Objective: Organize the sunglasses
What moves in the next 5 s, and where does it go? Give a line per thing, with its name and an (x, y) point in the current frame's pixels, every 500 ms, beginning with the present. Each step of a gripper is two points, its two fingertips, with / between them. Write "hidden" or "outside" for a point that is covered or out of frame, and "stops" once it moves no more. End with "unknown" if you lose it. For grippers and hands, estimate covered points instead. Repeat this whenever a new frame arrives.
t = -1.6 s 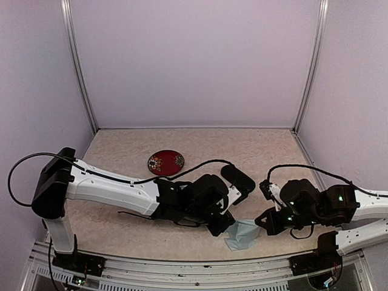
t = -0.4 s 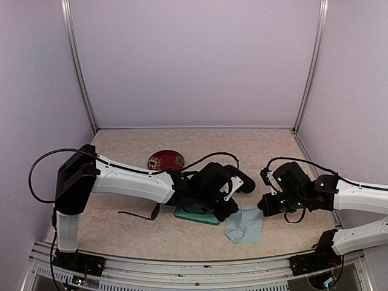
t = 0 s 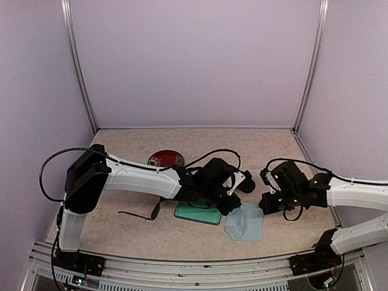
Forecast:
robot's left gripper: (239, 205)/(239, 205) (239, 204)/(239, 204) (237, 209)/(237, 209) (233, 210)/(236, 213) (237, 204)/(242, 212) (240, 204)/(242, 214) (239, 212)/(241, 222) (237, 216)/(239, 224) (237, 217)/(238, 223) (236, 217)/(237, 222) (237, 220)/(237, 224)
robot's right gripper: (260, 205)/(261, 205) (260, 202)/(261, 202) (260, 211)/(261, 211) (261, 213)/(261, 213) (261, 213)/(261, 213) (261, 213)/(261, 213) (261, 221)/(261, 221) stops

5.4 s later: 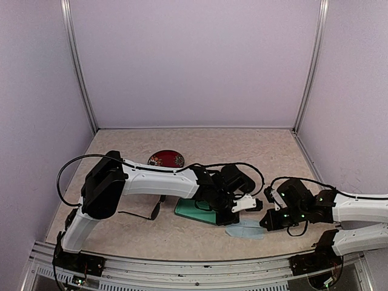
robot's left gripper: (237, 223)/(237, 223) (237, 224)/(237, 224) (236, 225)/(236, 225) (236, 230)/(236, 230) (234, 232)/(234, 233) (233, 230)/(234, 235) (234, 231)/(234, 236) (234, 233)/(234, 235) (234, 234)/(234, 235) stops
robot's right gripper: (261, 224)/(261, 224) (261, 224)/(261, 224) (260, 224)/(260, 224) (260, 226)/(260, 226) (261, 233)/(261, 233) stops

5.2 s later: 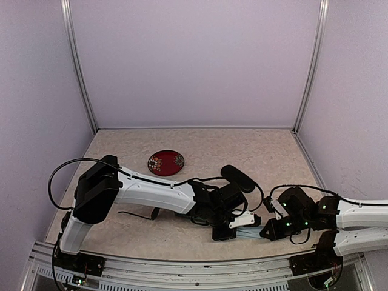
robot's left gripper: (234, 236)/(234, 236) (233, 236)/(233, 236) (234, 236)/(234, 237) (233, 226)/(234, 233) (228, 226)/(230, 234) (235, 224)/(237, 232) (234, 215)/(237, 222) stops
robot's right gripper: (260, 234)/(262, 234) (259, 233)/(264, 232) (261, 230)/(267, 229) (261, 227)/(265, 226) (263, 222)/(264, 222) (260, 213)/(264, 213) (258, 227)/(261, 227) (253, 233)/(256, 232) (254, 236)/(257, 235) (255, 236)/(259, 235) (258, 230)/(263, 230)

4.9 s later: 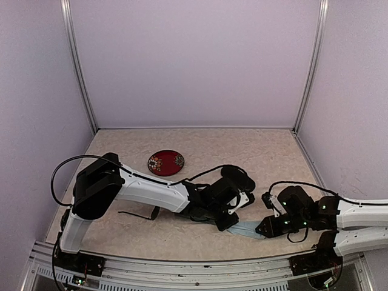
robot's left gripper: (233, 217)/(237, 223) (238, 207)/(242, 214) (237, 207)/(242, 214) (232, 206)/(236, 214) (244, 215)/(248, 224) (251, 223)/(255, 232) (245, 226)/(249, 235) (240, 227)/(244, 235) (243, 227)/(246, 235) (242, 226)/(244, 230) (240, 228)/(240, 228)
robot's right gripper: (256, 230)/(261, 229) (262, 232)/(268, 232) (263, 235)/(267, 235) (263, 230)/(263, 230) (259, 218)/(259, 218) (261, 212)/(261, 212) stops

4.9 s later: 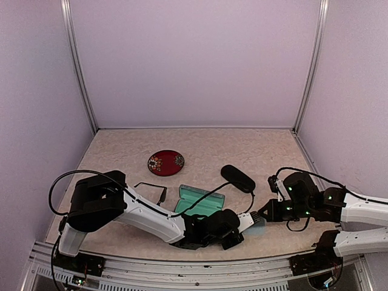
light blue cleaning cloth: (247, 226) (246, 224) (246, 222) (246, 222) (246, 224) (246, 225) (246, 224) (246, 221) (245, 217) (244, 213) (244, 212)
green-lined glasses case: (199, 205) (199, 205) (199, 205) (199, 205) (199, 205) (199, 205) (199, 205) (200, 203) (201, 200) (201, 197) (202, 195)
robot's left gripper: (242, 228)/(242, 228) (240, 219)/(240, 219) (244, 206)/(244, 206) (241, 208)/(241, 208) (242, 219)/(242, 219) (237, 219)/(238, 222) (237, 217)/(237, 219) (239, 205)/(239, 205) (238, 201)/(240, 203) (230, 200)/(235, 207) (235, 202)/(241, 210)
robot's right gripper: (259, 212)/(259, 212) (260, 212)/(260, 212) (261, 205)/(261, 205) (262, 206)/(262, 206) (264, 213)/(264, 213) (264, 216)/(264, 216) (263, 215)/(263, 215) (260, 213)/(262, 213) (255, 214)/(259, 214) (255, 218)/(262, 218) (256, 225)/(262, 224)

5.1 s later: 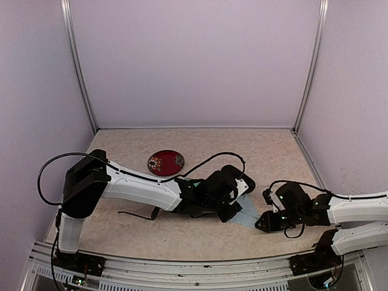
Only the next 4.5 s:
light blue cleaning cloth: (244, 212) (245, 215) (248, 222) (251, 225) (252, 231) (248, 238) (242, 242) (237, 239) stops
robot's left gripper: (235, 202)/(240, 210) (237, 209)/(241, 219) (241, 225)/(244, 236) (240, 235)/(241, 241) (237, 237)/(238, 241) (235, 251)/(236, 255) (229, 251)/(231, 258) (215, 245)/(219, 256) (204, 236)/(210, 247) (205, 232)/(211, 242)
robot's right gripper: (256, 225)/(261, 225) (257, 227)/(257, 227) (262, 232)/(262, 232) (262, 230)/(270, 229) (262, 226)/(269, 225) (257, 223)/(264, 222) (252, 228)/(258, 226) (236, 238)/(242, 234) (227, 240)/(233, 234) (231, 237)/(234, 234)

